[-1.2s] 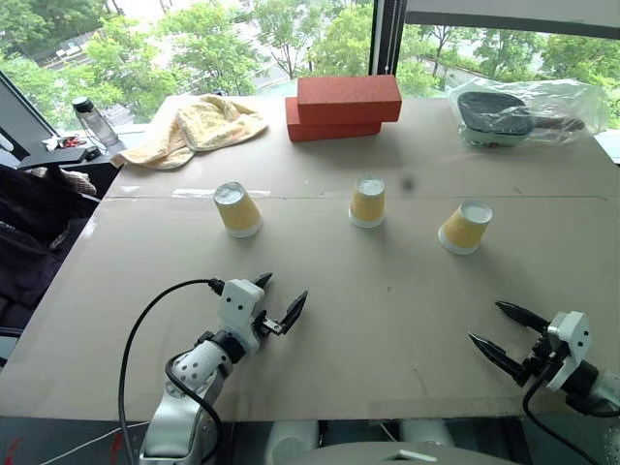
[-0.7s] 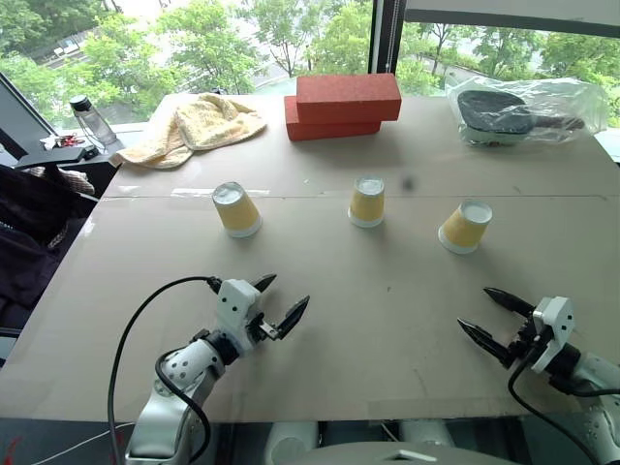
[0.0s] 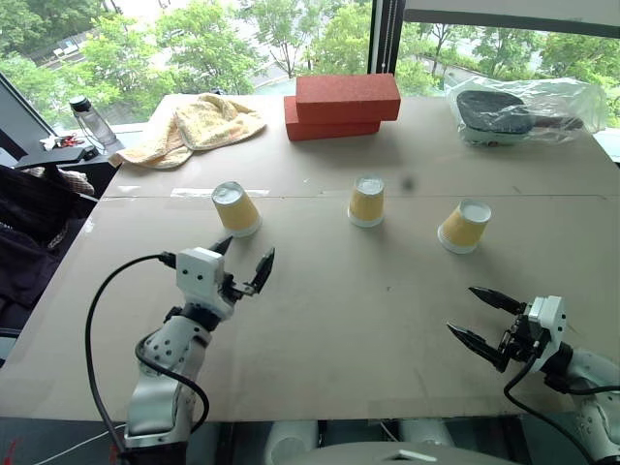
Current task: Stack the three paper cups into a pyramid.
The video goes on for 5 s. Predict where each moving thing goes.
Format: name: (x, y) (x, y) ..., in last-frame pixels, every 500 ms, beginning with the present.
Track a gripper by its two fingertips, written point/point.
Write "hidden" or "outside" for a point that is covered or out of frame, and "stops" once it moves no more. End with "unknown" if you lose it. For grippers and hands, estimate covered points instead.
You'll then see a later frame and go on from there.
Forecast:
yellow paper cup: (237, 210) (238, 208) (244, 206) (295, 234) (357, 270) (355, 271) (354, 271) (354, 271) (350, 271) stops
yellow paper cup: (464, 227) (464, 227) (464, 227) (463, 226) (461, 225) (458, 223) (457, 222) (423, 263) (402, 277) (394, 279) (392, 279)
yellow paper cup: (366, 202) (364, 201) (364, 201) (364, 201) (364, 201) (361, 198) (359, 198) (359, 198) (359, 198) (357, 197) (354, 194)
left gripper: (232, 236)/(274, 247) (214, 186)/(257, 191) (224, 186)/(257, 187) (286, 211)/(314, 230) (362, 243)/(385, 283) (352, 197)/(370, 243) (337, 194)/(354, 240) (310, 221)/(325, 269) (294, 234)/(310, 280) (268, 231)/(288, 273) (222, 210)/(245, 250)
right gripper: (447, 324)/(468, 288) (414, 295)/(435, 248) (407, 286)/(429, 240) (421, 285)/(446, 244) (440, 286)/(468, 250) (452, 233)/(489, 212) (446, 215)/(480, 206) (409, 261)/(438, 241) (390, 286)/(412, 249) (386, 244)/(403, 204) (359, 200)/(379, 167)

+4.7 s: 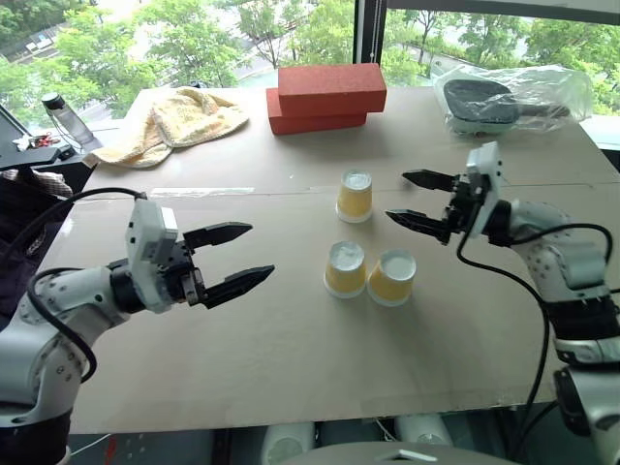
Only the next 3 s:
yellow paper cup: (355, 197) (354, 193) (367, 191) (381, 188) (388, 221) (384, 237) (381, 246)
left gripper: (253, 227)/(275, 266) (201, 200)/(226, 238) (229, 198)/(248, 243) (257, 196)/(271, 248) (288, 201)/(292, 257) (304, 212)/(300, 268) (313, 218)/(305, 275)
right gripper: (386, 212)/(402, 174) (342, 192)/(364, 163) (359, 189)/(379, 158) (375, 187)/(393, 153) (383, 220)/(398, 184) (376, 237)/(392, 199) (371, 251)/(383, 205)

